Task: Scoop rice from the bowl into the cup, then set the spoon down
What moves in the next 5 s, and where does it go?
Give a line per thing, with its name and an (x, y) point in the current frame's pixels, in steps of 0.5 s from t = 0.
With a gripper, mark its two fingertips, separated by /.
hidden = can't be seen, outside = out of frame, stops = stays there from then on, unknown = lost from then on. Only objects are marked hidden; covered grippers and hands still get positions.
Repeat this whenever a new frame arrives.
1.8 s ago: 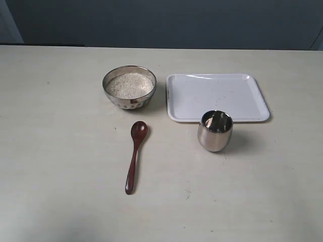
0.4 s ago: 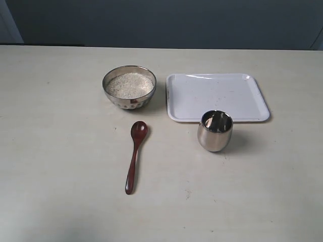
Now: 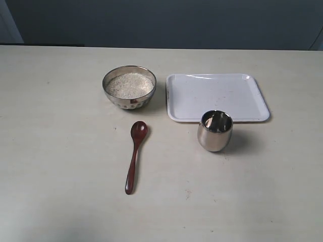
robot's right gripper: outside (204, 102)/(204, 102) (141, 150)/(164, 147) (118, 175)/(143, 172) (111, 176)/(135, 173) (122, 183)/(146, 178) (140, 191)/(149, 188) (178, 50)/(180, 40) (173, 63)/(171, 56) (185, 56)/(183, 48) (181, 64)/(179, 57)

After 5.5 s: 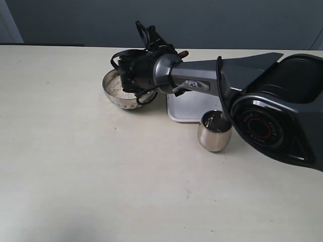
dark red wooden spoon: (157, 69) (156, 71) (154, 74) (156, 77) (158, 79) (161, 77) (161, 77) (161, 77) (169, 77) (181, 75) (195, 74)
robot's right gripper: (180, 62)/(176, 55) (179, 69)/(176, 62) (178, 72)/(174, 66) (181, 75)/(178, 68) (181, 79)/(178, 72) (186, 77)/(184, 70) (184, 81)/(183, 74) (183, 81)/(182, 74) (192, 84)/(192, 77) (205, 85)/(205, 78) (218, 83)/(218, 76)

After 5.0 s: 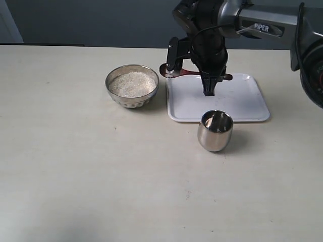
dark red wooden spoon: (195, 74) (197, 73) (207, 77) (224, 86) (244, 103) (255, 116) (256, 115) (255, 113) (254, 112) (255, 109) (258, 113)
robot's right gripper: (218, 83)/(218, 76) (218, 85)/(219, 78) (231, 87)/(232, 81) (250, 100)/(251, 93) (272, 117)/(274, 109) (285, 132)/(286, 123) (285, 131)/(287, 123) (283, 127)/(284, 119) (283, 126)/(285, 118) (285, 125)/(286, 116) (287, 126)/(289, 117)

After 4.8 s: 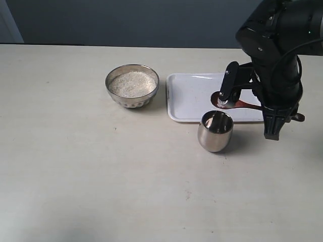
dark red wooden spoon: (256, 108) (260, 121) (256, 113) (256, 111) (255, 109) (255, 108) (255, 107) (256, 105) (254, 105) (251, 105) (251, 103)
robot's right gripper: (286, 122)/(287, 114) (291, 135)/(291, 126) (287, 124)/(287, 115) (286, 119)/(285, 110) (285, 118)/(285, 108) (287, 114)/(286, 105) (286, 115)/(286, 105) (288, 112)/(287, 102) (290, 116)/(289, 106) (284, 106)/(282, 96) (284, 104)/(282, 94)

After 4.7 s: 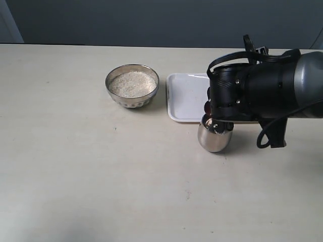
dark red wooden spoon: (251, 104) (251, 101) (251, 98) (261, 102) (256, 101) (254, 97) (251, 74) (248, 52) (244, 58) (240, 71) (236, 84)
robot's right gripper: (284, 105)/(282, 95) (284, 99)/(281, 89) (284, 96)/(282, 86) (296, 103)/(294, 93) (288, 94)/(285, 83) (287, 93)/(285, 83) (284, 74)/(283, 63) (283, 46)/(283, 35) (270, 67)/(278, 60) (252, 91)/(258, 86) (248, 103)/(253, 99)

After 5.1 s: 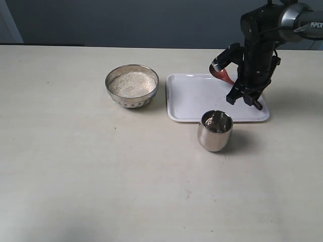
dark red wooden spoon: (235, 86) (234, 92) stops
robot's right gripper: (248, 105)/(254, 100) (251, 104)/(256, 99) (269, 45)/(269, 45) (297, 56)/(297, 56) outside outside outside outside stops

